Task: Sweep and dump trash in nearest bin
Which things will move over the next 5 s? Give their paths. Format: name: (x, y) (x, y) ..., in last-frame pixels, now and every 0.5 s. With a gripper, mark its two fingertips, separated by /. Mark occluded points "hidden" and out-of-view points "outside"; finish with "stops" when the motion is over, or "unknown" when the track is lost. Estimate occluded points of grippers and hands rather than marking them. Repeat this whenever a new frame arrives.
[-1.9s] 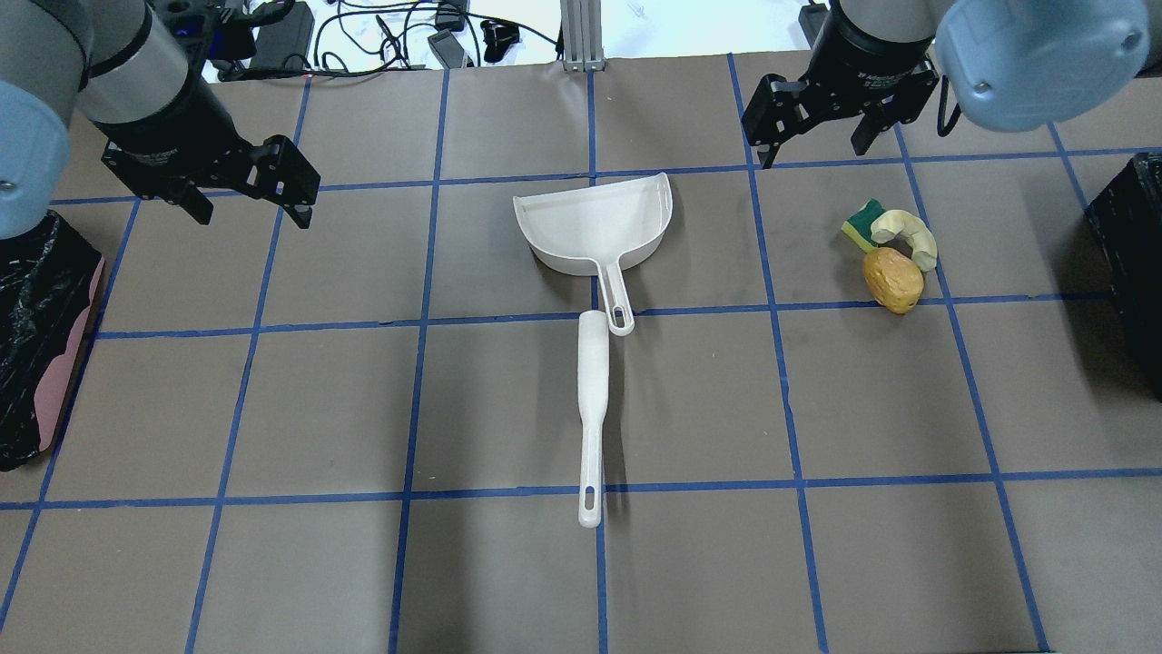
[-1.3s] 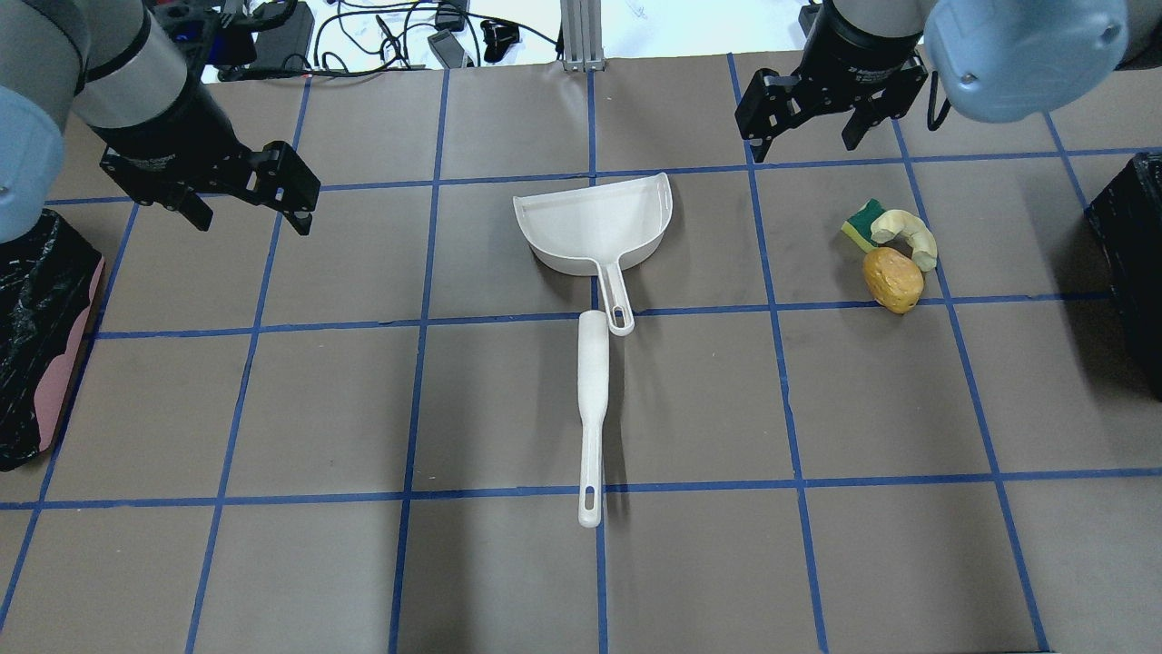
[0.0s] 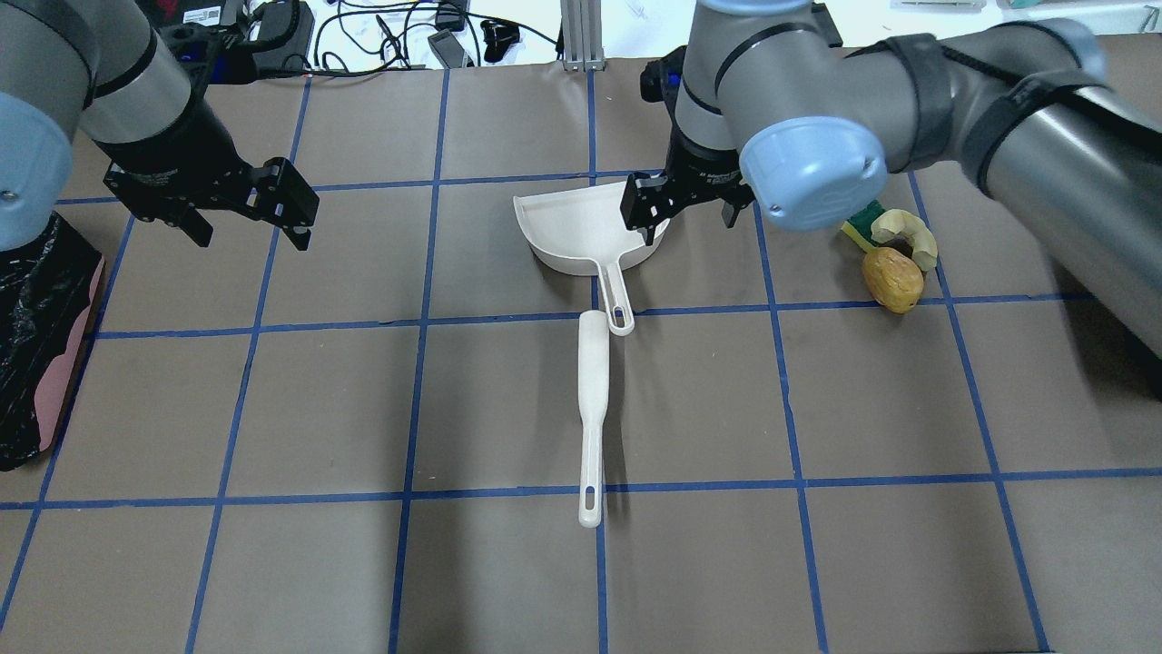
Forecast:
white dustpan: (597, 236) (597, 236) (597, 236) (597, 236) (597, 236) (597, 236) (593, 238) (576, 240) (602, 222) (725, 203) (849, 185)
robot's left gripper: (211, 241)/(303, 243) (234, 262)/(323, 265) (310, 311)/(395, 320) (391, 356)/(475, 364) (460, 394)/(539, 405) (499, 433)/(578, 445) (521, 443)/(597, 455) (539, 457)/(613, 473) (546, 470)/(616, 487) (556, 480)/(612, 492) (576, 486)/(598, 491)
robot's right gripper: (647, 245)/(721, 231) (616, 288)/(684, 272) (592, 300)/(655, 283) (592, 309)/(649, 293) (595, 309)/(644, 295) (597, 308)/(635, 297) (598, 315)/(632, 305) (604, 317)/(627, 311) (619, 288)/(642, 281) (751, 215)/(773, 205) (935, 197)/(948, 180)

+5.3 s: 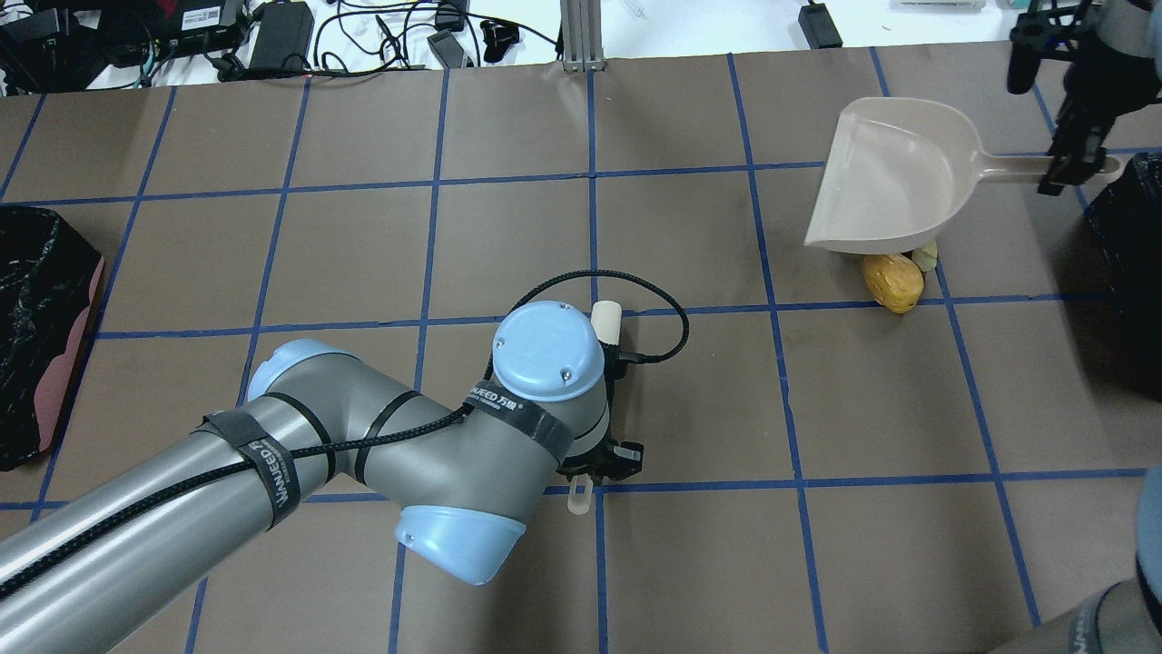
white dustpan: (921, 174) (1003, 206) (1038, 222) (1043, 227) (1046, 233) (1027, 241) (1008, 248) (1000, 249) stops
white hand brush: (594, 401) (618, 296) (672, 246) (745, 233) (812, 225) (838, 256) (863, 287) (869, 281) (873, 270) (899, 248) (929, 249)
yellow and green sponge: hidden (864, 225) (864, 225) (864, 225) (864, 225) (858, 222) (852, 218) (852, 212) (853, 206) (878, 189) (874, 189)
pale curved food piece: (908, 234) (908, 234) (908, 234) (908, 234) (907, 234) (897, 230) (887, 226) (883, 220) (879, 213) (895, 191) (888, 212)
golden brown bread roll: (891, 280) (891, 280) (891, 280) (891, 280) (891, 280) hidden hidden hidden hidden hidden (950, 209)
robot's left gripper: (575, 474)/(597, 477) (596, 379)/(619, 378) (643, 301)/(666, 298) (728, 280)/(748, 273) (800, 303)/(818, 292) (843, 331)/(860, 319) (882, 354)/(899, 341) (890, 362)/(907, 350) (898, 337)/(917, 328) (915, 315)/(936, 308) (941, 320)/(963, 314)
robot's right gripper: (1048, 203)/(1051, 183) outside outside outside outside outside (1145, 259)/(1140, 239) (1135, 261)/(1131, 241) (1124, 261)/(1119, 241) stops

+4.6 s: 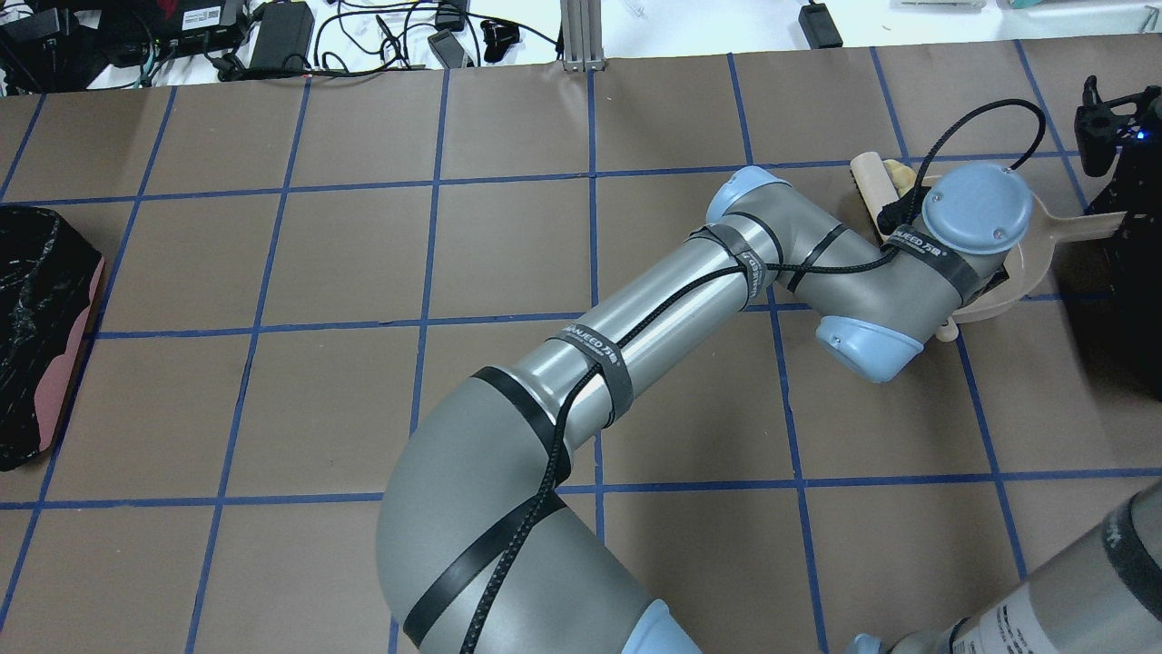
white dustpan: (993, 247) (993, 247) (989, 244) (978, 235) (975, 230) (975, 224) (974, 219) (969, 216) (964, 216) (960, 216) (955, 214)
white hand brush: (904, 243) (928, 246) (920, 231) (853, 187) (831, 180) (828, 178) (830, 176) (846, 175) (887, 187) (929, 199) (912, 182)
pale curved food piece: (899, 187) (887, 212) (883, 206) hidden hidden hidden hidden hidden hidden hidden hidden
golden brown bread roll: hidden (950, 209) hidden (944, 198) (932, 190) (930, 185) (929, 181) (926, 178) hidden hidden (966, 193)
robot's left gripper: (919, 312)/(940, 305) (948, 324)/(971, 317) (942, 314)/(965, 309) (863, 254)/(884, 248) (850, 241)/(869, 232) (847, 239)/(865, 230) (843, 237)/(862, 231) (857, 240)/(876, 234) (915, 272)/(936, 267) (950, 277)/(973, 271) (924, 253)/(946, 245)
robot's right gripper: (1123, 258)/(1118, 239) (1120, 261)/(1116, 242) (1113, 259)/(1108, 240) (1112, 248)/(1108, 229) (1108, 236)/(1102, 217) (1101, 230)/(1095, 211) (1101, 228)/(1096, 209) (1094, 226)/(1089, 206) (1088, 226)/(1084, 207) stops

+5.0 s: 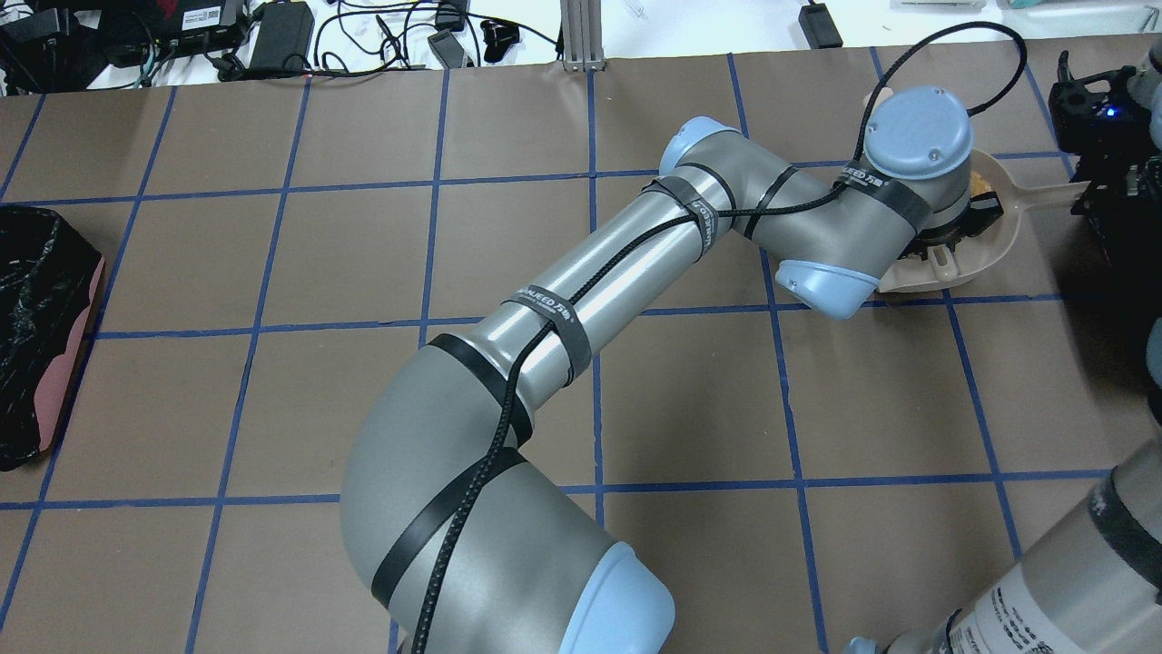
white dustpan: (955, 214) (955, 214) (953, 212) (950, 210) (942, 208) (949, 188) (983, 165) (1085, 161) (1157, 185) hidden hidden
white hand brush: (911, 182) (916, 167) (949, 180) (978, 188) (985, 164) (875, 128) (747, 117) (653, 201) (596, 316) (594, 354) (595, 386)
yellow and green sponge: hidden hidden hidden (915, 241) (913, 254) (923, 235) (956, 213) (1056, 212) (1143, 243) hidden hidden
pale curved food piece: hidden hidden hidden hidden (902, 225) (911, 203) (941, 180) (1038, 177) (1123, 203) hidden hidden
golden brown bread roll: (966, 193) hidden hidden hidden (946, 196) (961, 174) (999, 150) (1097, 139) (1157, 157) hidden hidden
robot's left gripper: (924, 252)/(946, 245) (938, 249)/(960, 238) (986, 252)/(1008, 237) (1013, 264)/(1033, 246) (1026, 238)/(1045, 218) (920, 197)/(941, 180) (759, 200)/(780, 190) (647, 287)/(670, 285) (582, 405)/(605, 406) (570, 458)/(593, 459) (582, 475)/(605, 476)
robot's right gripper: (1082, 226)/(1078, 207) (1083, 225)/(1079, 206) (1081, 227)/(1077, 208) (1068, 230)/(1064, 211) (1061, 234)/(1057, 215) (1064, 224)/(1062, 205) (1118, 201)/(1118, 181) outside outside outside outside

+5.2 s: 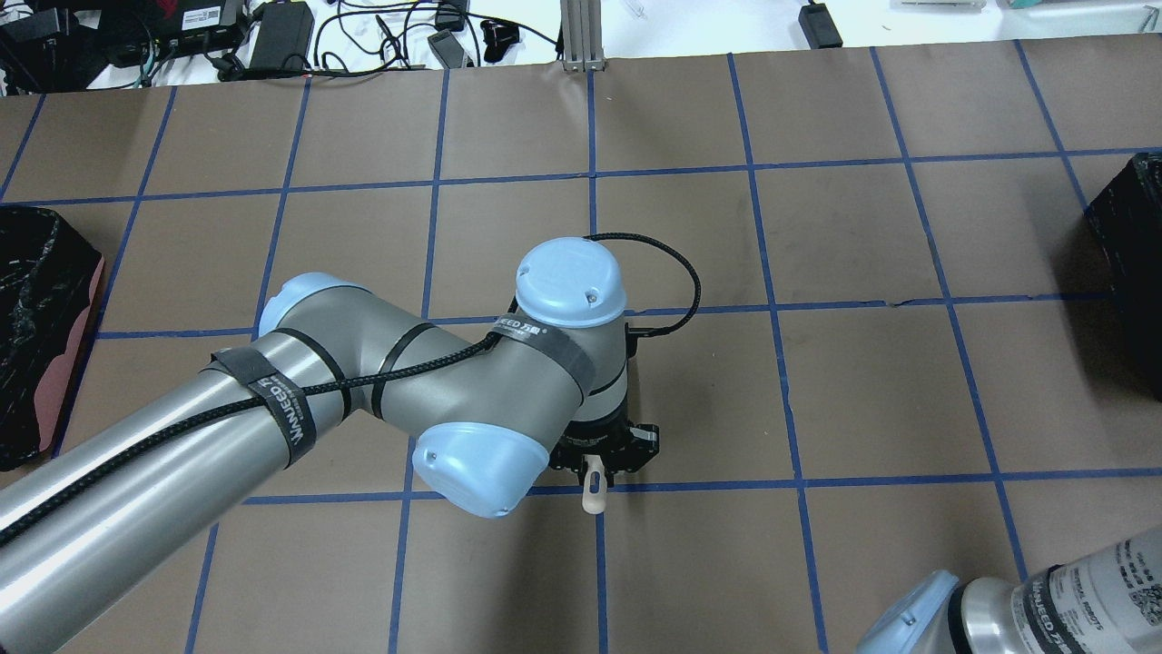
white hand brush: (599, 392) (600, 396) (592, 397) (592, 410) (605, 421) stops
robot's left gripper: (586, 479)/(608, 480) (586, 481)/(609, 483) (576, 479)/(599, 481) (574, 489)/(595, 491) (569, 485)/(604, 488) (549, 420)/(626, 427) (489, 294)/(570, 293) (331, 201)/(415, 196) (248, 202)/(332, 197) (229, 213)/(316, 214) (236, 218)/(322, 219)

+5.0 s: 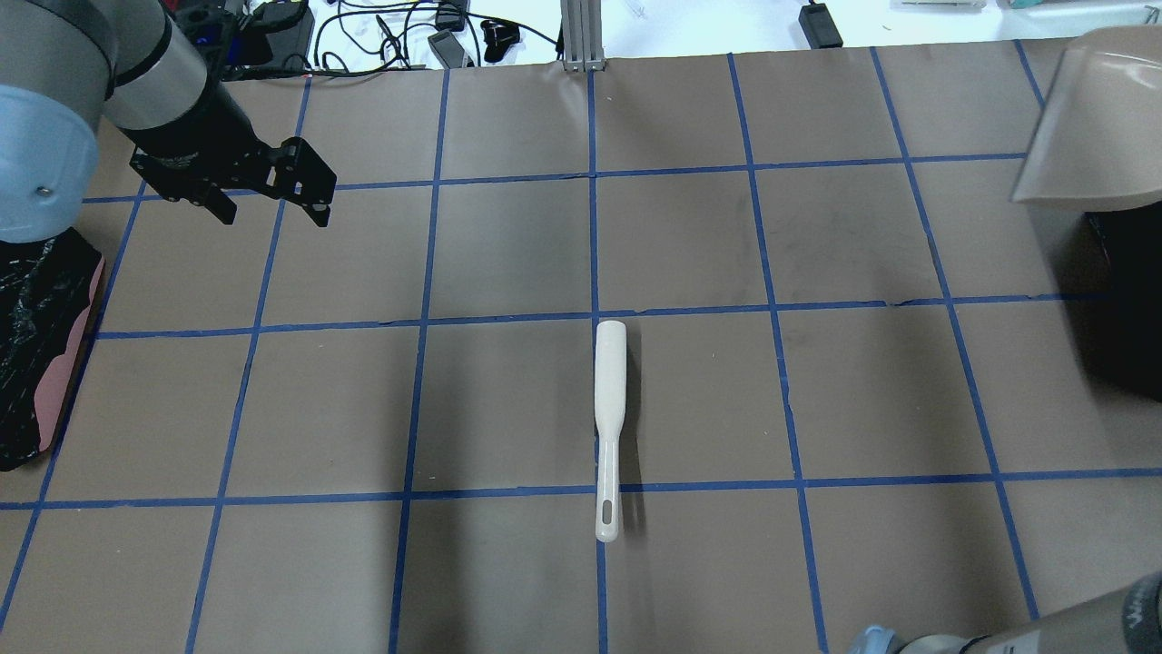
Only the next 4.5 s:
white dustpan: (1124, 122) (936, 81) (782, 81) (698, 128) (614, 175) (597, 197) (595, 213) (594, 221) stops
robot's right gripper: outside (1038, 137)/(1055, 118) (850, 152)/(872, 141) (720, 183)/(745, 177) (612, 249)/(637, 246) (595, 293)/(619, 291) (593, 295)/(617, 293) (593, 298)/(617, 296) (595, 298)/(618, 296) (586, 296)/(630, 292)

